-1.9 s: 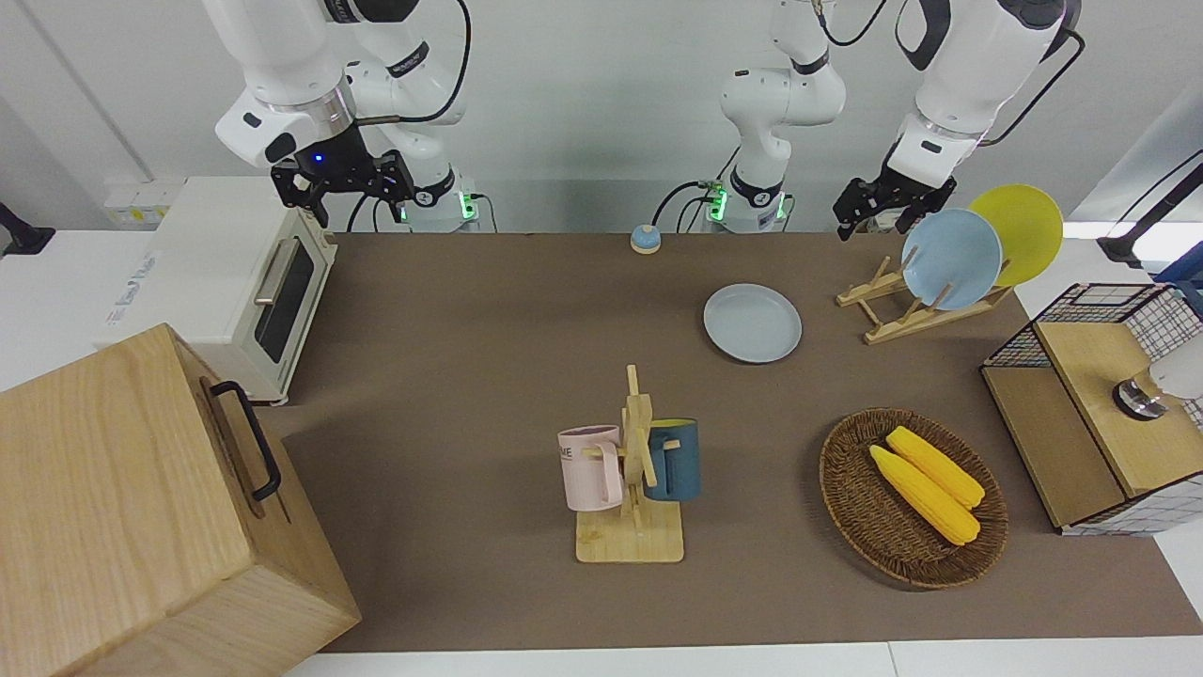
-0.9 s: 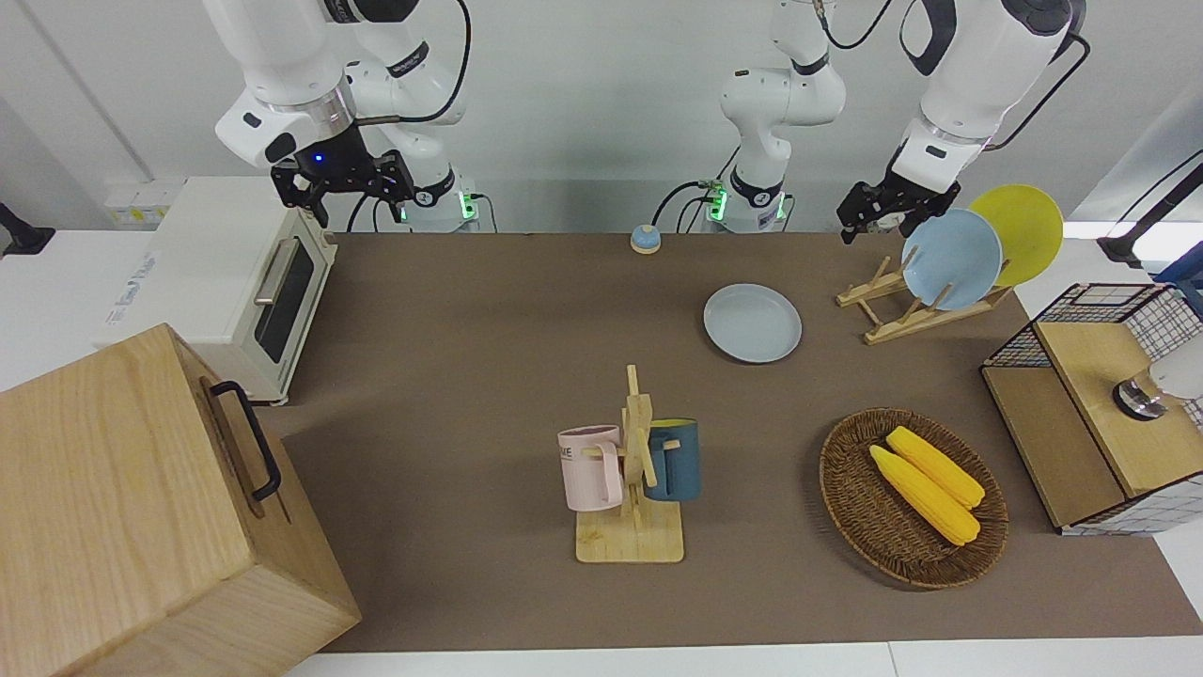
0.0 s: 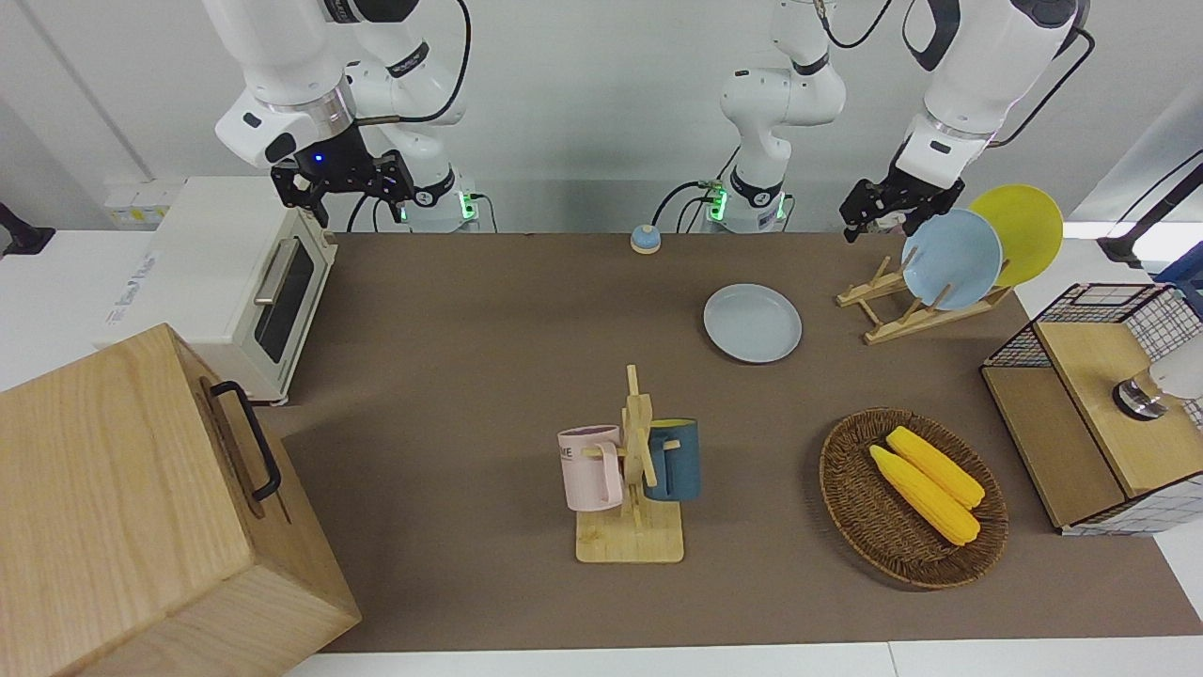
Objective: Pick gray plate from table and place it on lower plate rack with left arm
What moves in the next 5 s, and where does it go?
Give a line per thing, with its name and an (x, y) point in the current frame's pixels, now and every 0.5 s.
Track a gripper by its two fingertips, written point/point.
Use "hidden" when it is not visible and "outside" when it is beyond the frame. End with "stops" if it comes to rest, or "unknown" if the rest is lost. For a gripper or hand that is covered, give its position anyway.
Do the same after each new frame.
gray plate: (752, 322) (752, 322) (752, 322) (752, 322) (752, 322) (752, 322) (752, 322) (752, 322) (753, 323) (754, 323) (777, 321)
robot's left gripper: (850, 239)/(904, 232) (853, 241)/(906, 234) (853, 249)/(907, 242) (832, 280)/(884, 274) (809, 295)/(857, 289) (793, 301)/(837, 295) (781, 314)/(823, 306) (783, 320)/(812, 314) (781, 321)/(805, 316) (792, 318)/(795, 318) (815, 308)/(817, 307)

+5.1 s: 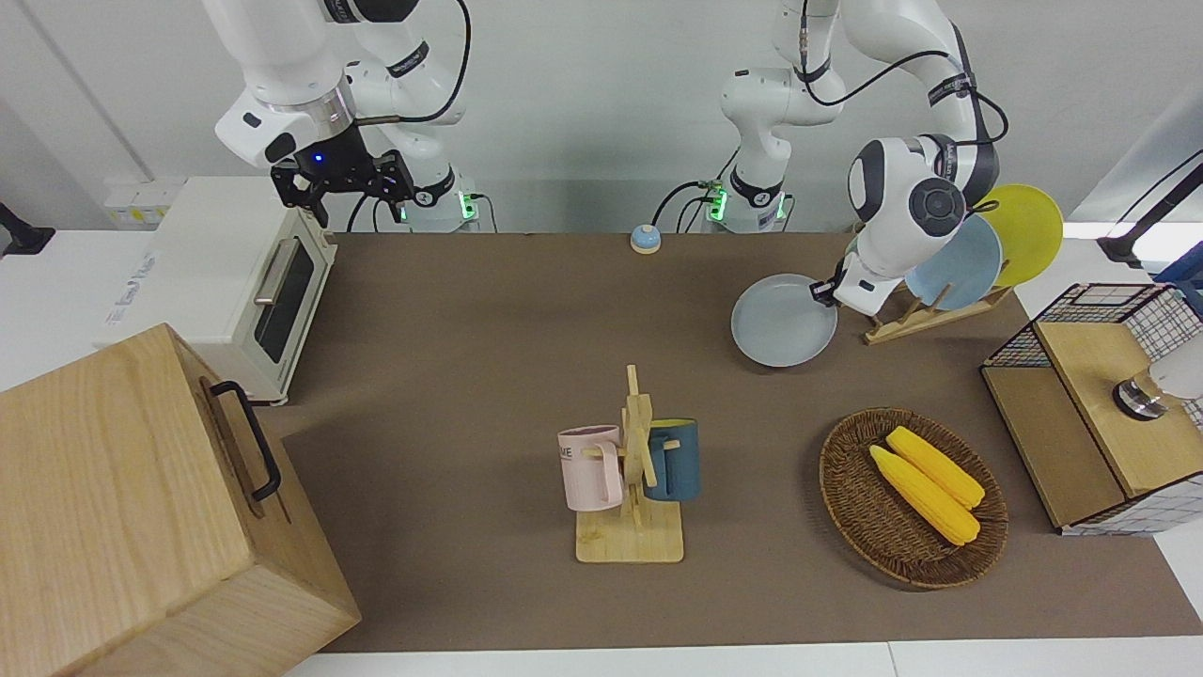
gray plate: (784, 320) (836, 298) (888, 276) (898, 275) (902, 277) (906, 280) (900, 282) stops
robot's left gripper: (826, 302)/(827, 301) (886, 273)/(888, 272) (933, 242)/(935, 241) (939, 227)/(941, 226) (947, 232)/(948, 230) (938, 239)/(940, 238) (920, 254)/(937, 241) (881, 278)/(925, 246) (832, 290)/(876, 259) (828, 275)/(877, 251) (880, 248)/(936, 244)

